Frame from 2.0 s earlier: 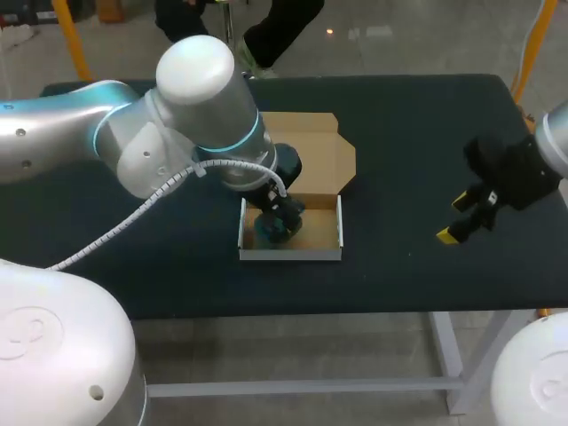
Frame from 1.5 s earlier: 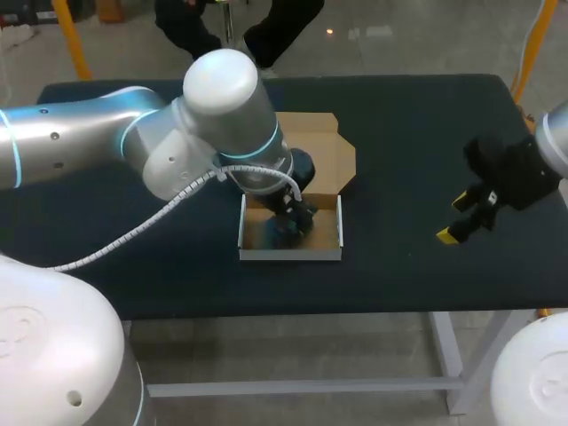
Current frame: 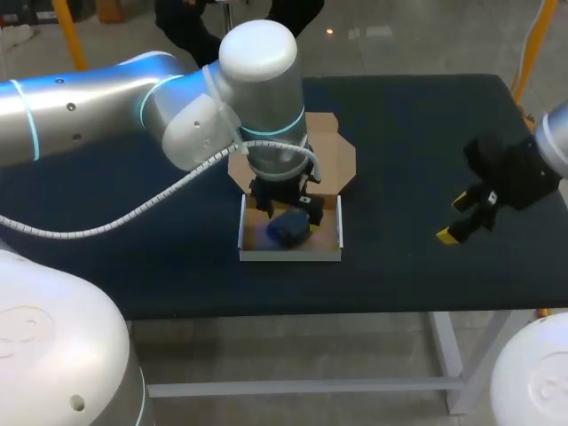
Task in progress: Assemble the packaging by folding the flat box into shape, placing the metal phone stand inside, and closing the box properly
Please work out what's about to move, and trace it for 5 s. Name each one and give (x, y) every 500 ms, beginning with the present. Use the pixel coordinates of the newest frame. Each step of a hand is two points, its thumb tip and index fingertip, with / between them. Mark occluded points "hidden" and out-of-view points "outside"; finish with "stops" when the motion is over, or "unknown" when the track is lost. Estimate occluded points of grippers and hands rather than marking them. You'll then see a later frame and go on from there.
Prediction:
cardboard mailer box: (291, 186) (291, 186) (291, 186) (291, 186) (293, 188) (294, 194) (291, 201) stops
dark metal phone stand: (290, 229) (290, 229) (290, 229) (290, 229) (291, 231) (292, 236) (290, 243) stops
robot's left gripper: (290, 217) (294, 217) (293, 221) (290, 231) (291, 243) (294, 258) (294, 267) (294, 270) (295, 248) (270, 220) (243, 197)
robot's right gripper: (455, 219) (455, 219) (455, 219) (455, 219) (455, 219) (455, 219) (455, 219) (455, 219) (455, 219) (455, 219) (449, 204)

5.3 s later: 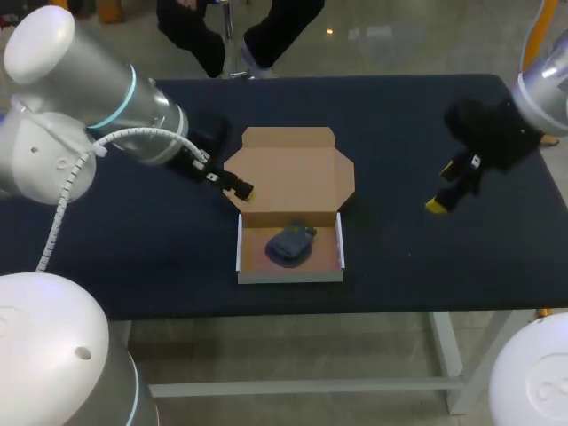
robot's left gripper: (231, 187) (218, 178) (217, 177) (210, 175) (223, 175) (236, 174) (243, 173) (245, 173) (246, 173) (251, 172) (251, 174)
robot's right gripper: (443, 189) (434, 172) (415, 152) (400, 143) (389, 137) (385, 133) (383, 132) (381, 131) stops

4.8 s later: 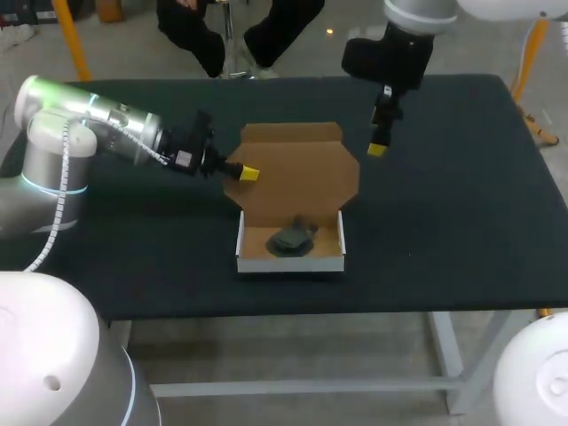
cardboard mailer box: (291, 197) (291, 201) (291, 203) (290, 203) (290, 204) (292, 209) (291, 212) stops
robot's right gripper: (378, 133) (377, 131) (377, 131) (375, 131) (372, 130) (367, 129) (365, 130) (365, 130) (358, 119) (337, 109) (325, 109)

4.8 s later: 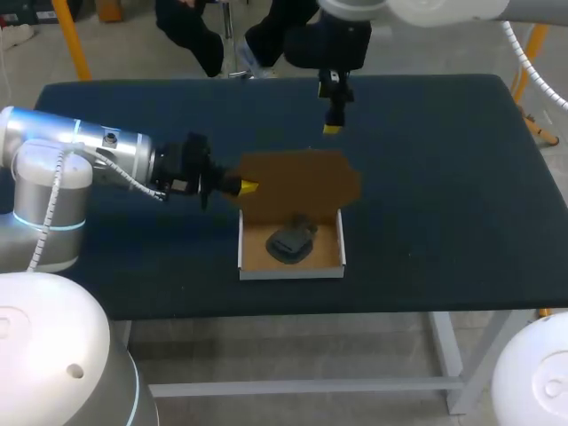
human hand: (194, 1)/(193, 7) (194, 1)/(193, 7) (194, 1)/(193, 7) (194, 1)/(193, 7) (194, 1)/(193, 7) (195, 2)/(192, 9) (193, 7)/(188, 14) (190, 8)/(184, 18) (188, 5)/(181, 20) (191, 10)/(187, 23) (193, 16)/(189, 26)
robot's right gripper: (328, 108) (318, 107) (304, 111) (298, 127) (294, 138) (295, 147) (294, 153) (293, 155) (293, 158) (292, 162) (291, 164)

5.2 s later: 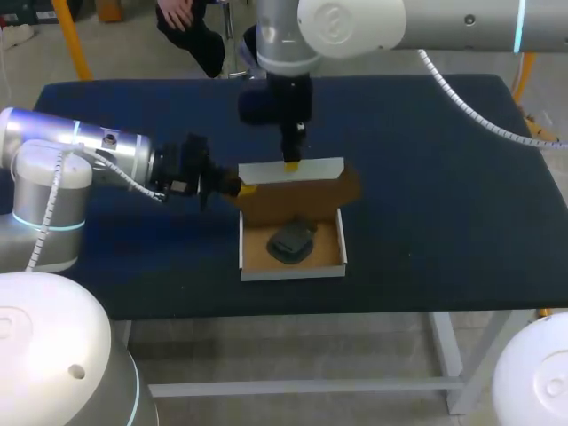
cardboard mailer box: (293, 218) (293, 218) (293, 218) (293, 219) (292, 220) (292, 221) (292, 223) (292, 226) (291, 229) (291, 232) (290, 235)
robot's left gripper: (249, 184) (250, 184) (250, 184) (250, 184) (250, 184) (249, 186) (251, 189) (250, 192) (249, 196) stops
robot's right gripper: (290, 163) (296, 140) (315, 124) (315, 126) (317, 128) (331, 134) (336, 138) (339, 146) (345, 156) (351, 160) (351, 160)

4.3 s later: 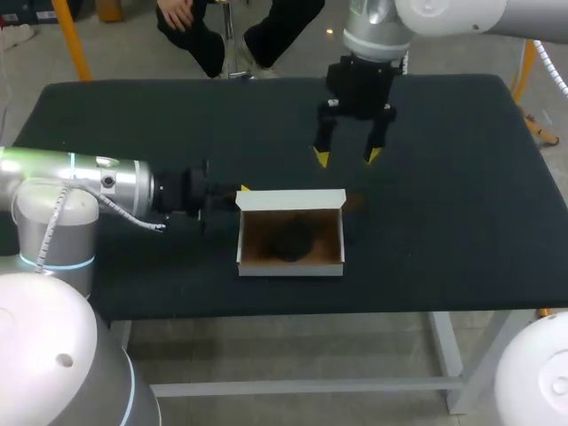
robot's left gripper: (249, 198) (248, 199) (248, 200) (247, 205) (247, 209) (249, 211) (248, 213) stops
robot's right gripper: (349, 158) (351, 160) (354, 162) (361, 171) (368, 181) (365, 185) (355, 196) (352, 203) (347, 209) (347, 214) (349, 217)

